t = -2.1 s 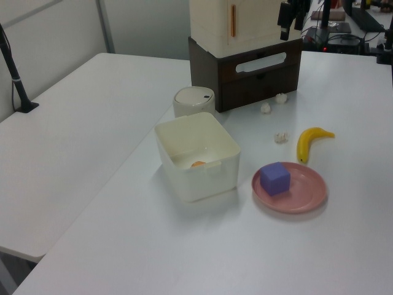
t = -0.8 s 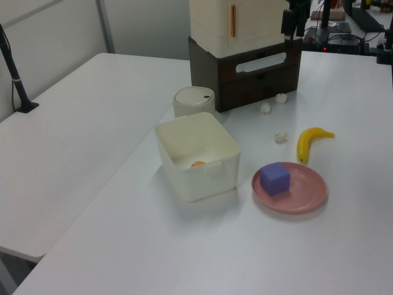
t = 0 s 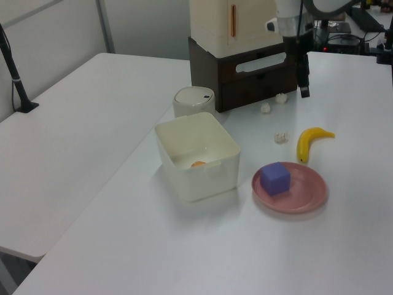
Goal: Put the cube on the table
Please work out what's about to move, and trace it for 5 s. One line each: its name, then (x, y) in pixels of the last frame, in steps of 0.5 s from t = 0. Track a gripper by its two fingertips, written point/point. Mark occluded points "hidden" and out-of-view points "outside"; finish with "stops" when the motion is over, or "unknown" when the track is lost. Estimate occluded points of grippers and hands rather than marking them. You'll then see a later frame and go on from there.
gripper: (305, 82)/(306, 96) (306, 110)/(316, 126) (297, 137)/(311, 155) (289, 151)/(303, 171) (282, 161)/(294, 182) (280, 162)/(291, 184) (283, 167)/(294, 190) (280, 167)/(287, 189) (280, 164)/(285, 185) (279, 168)/(284, 188) (278, 173)/(280, 185)

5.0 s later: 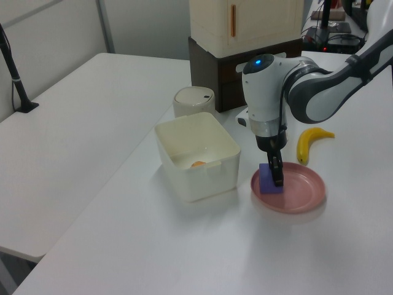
purple cube: (271, 178) (263, 151) (263, 128) (265, 117) (265, 113) (253, 125) stops
gripper: (278, 172)/(280, 185) (270, 149)/(269, 161) (272, 123)/(268, 133) (276, 110)/(270, 120) (277, 108)/(270, 117) (278, 101)/(265, 116) (279, 96)/(265, 111) (300, 53)/(285, 65) (325, 16)/(314, 27) (322, 14)/(307, 23) (321, 15)/(306, 23)

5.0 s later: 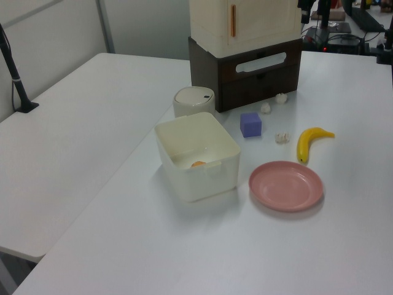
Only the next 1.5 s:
gripper: (321, 15)/(306, 23) (309, 20)/(297, 30) (302, 26)/(291, 36) (302, 26)/(291, 36)

